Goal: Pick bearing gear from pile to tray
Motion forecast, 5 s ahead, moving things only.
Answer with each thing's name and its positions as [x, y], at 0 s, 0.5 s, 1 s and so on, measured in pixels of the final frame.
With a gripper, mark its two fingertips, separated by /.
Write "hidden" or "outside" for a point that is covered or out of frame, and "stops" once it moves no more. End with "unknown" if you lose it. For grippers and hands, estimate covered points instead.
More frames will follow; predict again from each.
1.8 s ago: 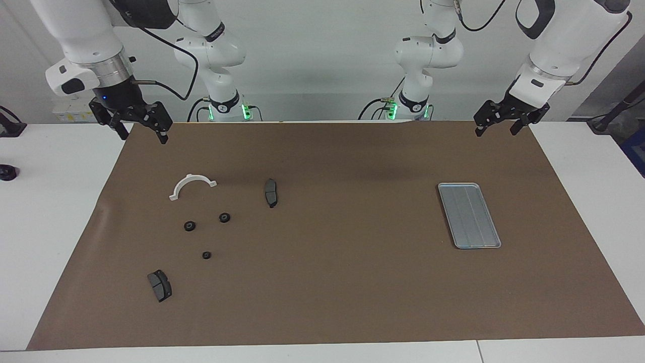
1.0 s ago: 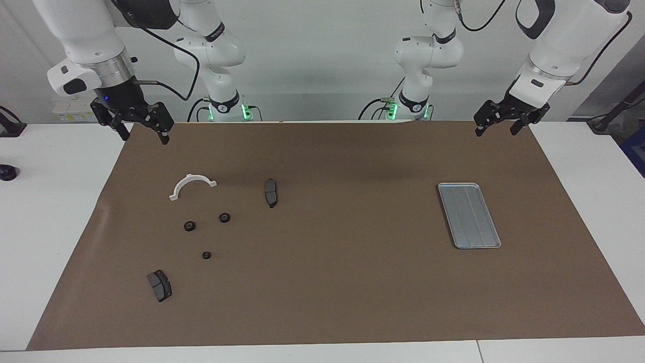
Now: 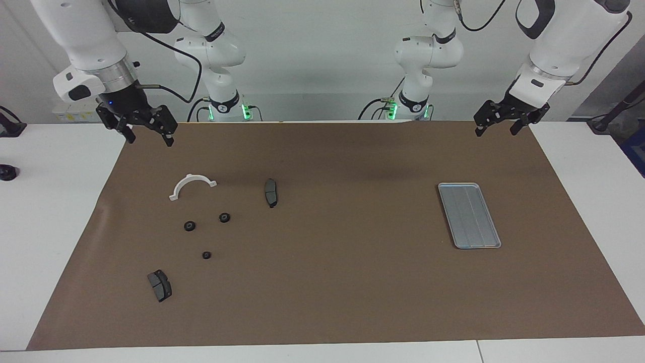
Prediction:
black bearing gear: [190, 226] [190, 226] [190, 226] [190, 226] [190, 226] [190, 226] [192, 223] [207, 207] [269, 200] [325, 209] [346, 217]
robot's right gripper: [134, 141]/[169, 143] [130, 180]/[166, 180] [156, 221]/[187, 219] [171, 227]/[195, 224] [178, 228]/[198, 225] [180, 228]/[196, 226] [183, 231]/[194, 230] [183, 211]/[195, 210] [260, 205]/[271, 205] [331, 211]/[341, 211] [340, 221]/[351, 221]

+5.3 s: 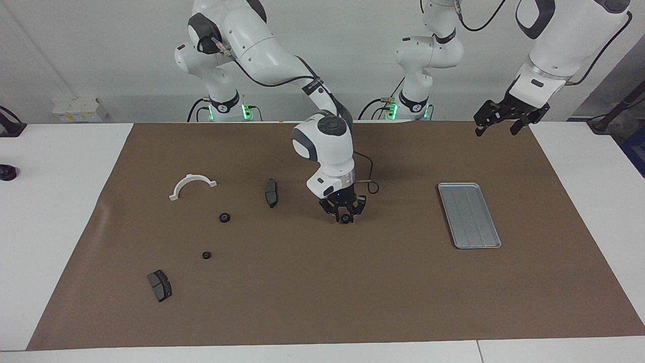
black bearing gear: [347, 220] [347, 220] [347, 220] [347, 220] [347, 220] [347, 220] [347, 220] [347, 220] [345, 220] [345, 220] [385, 230]
black bearing gear: [224, 217] [224, 217] [224, 217] [224, 217] [224, 217] [224, 217] [224, 216] [221, 210] [230, 203] [244, 202] [278, 202]
robot's left gripper: [481, 133]/[513, 132] [480, 133]/[513, 132] [463, 134]/[496, 132] [394, 148]/[427, 147] [351, 189]/[381, 189] [331, 213]/[358, 214] [330, 212]/[356, 215] [332, 214]/[354, 217] [336, 216]/[351, 218] [339, 217]/[349, 219] [386, 233]/[397, 234]
robot's right gripper: [321, 218]/[345, 221] [230, 204]/[263, 209] [193, 212]/[224, 206] [206, 219]/[230, 213] [213, 221]/[231, 216] [215, 219]/[233, 214] [219, 219]/[230, 216] [215, 210]/[225, 208] [223, 202]/[234, 201] [241, 201]/[252, 201] [270, 200]/[282, 200]

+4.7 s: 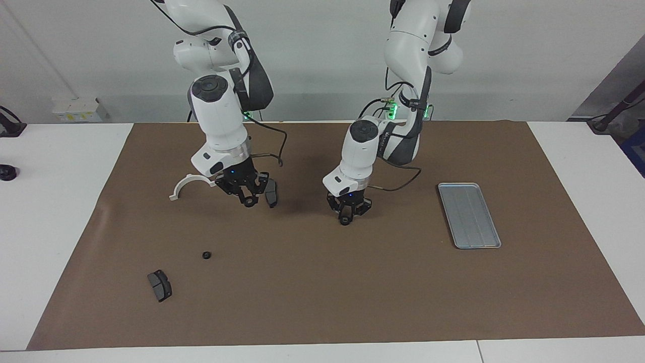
black bearing gear: [345, 220] [410, 236] [462, 221] [482, 213] stops
black bearing gear: [249, 202] [295, 203] [327, 213] [341, 218] [341, 218] [341, 218] [341, 218] [341, 218] [341, 218] [352, 222] [392, 234]
small black bearing gear: [207, 255] [207, 255] [207, 255] [207, 255] [207, 255] [207, 255] [207, 255] [207, 255] [207, 255] [205, 248] [226, 224]
robot's left gripper: [347, 222]/[357, 224] [415, 232]/[426, 232] [479, 214]/[489, 216] [475, 208]/[490, 211] [444, 217]/[471, 219] [362, 213]/[389, 212] [332, 222]/[357, 222] [331, 221]/[352, 221] [330, 218]/[347, 219] [336, 218]/[346, 219] [389, 237]/[400, 236]
robot's right gripper: [251, 200]/[262, 200] [295, 202]/[306, 202] [336, 213]/[346, 213] [324, 213]/[350, 214] [229, 212]/[260, 215] [179, 232]/[211, 228] [183, 253]/[213, 248] [196, 255]/[213, 252] [199, 255]/[212, 253] [202, 255]/[209, 254] [209, 223]/[217, 222]

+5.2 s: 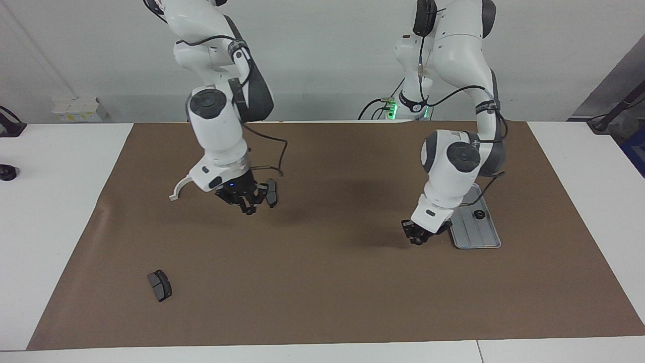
black bearing gear: [415, 239] [451, 234] [467, 225] stops
small black bearing gear: [249, 211] [302, 208] [337, 220] [335, 222] [335, 222] [335, 222] [335, 222] [335, 222] [340, 223] [382, 236] [442, 217]
robot's left gripper: [412, 240]/[422, 239] [459, 230]/[469, 231] [461, 223]/[479, 226] [422, 227]/[447, 229] [353, 221]/[377, 221] [329, 221]/[349, 223] [326, 223]/[344, 224] [326, 223]/[341, 225] [333, 224]/[340, 224] [379, 238]/[386, 238] [442, 217]/[449, 217]
robot's right gripper: [238, 212]/[246, 212] [312, 207]/[320, 207] [336, 215]/[344, 216] [303, 215]/[332, 218] [205, 210]/[239, 213] [151, 168]/[187, 174] [138, 124]/[176, 130] [112, 108]/[151, 112] [120, 114]/[157, 118] [122, 121]/[158, 126] [126, 130]/[162, 134]

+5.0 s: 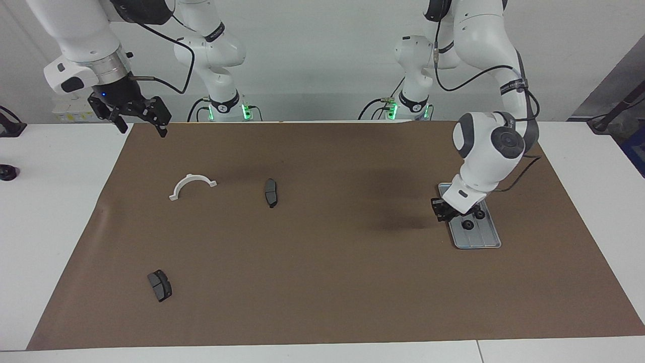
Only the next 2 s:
small black bearing gear: [441, 218] [456, 205] [464, 198] stops
robot's left gripper: [438, 220]/[446, 220] [460, 198]/[468, 199] [457, 196]/[483, 200] [476, 167]/[508, 171] [496, 125]/[530, 126]

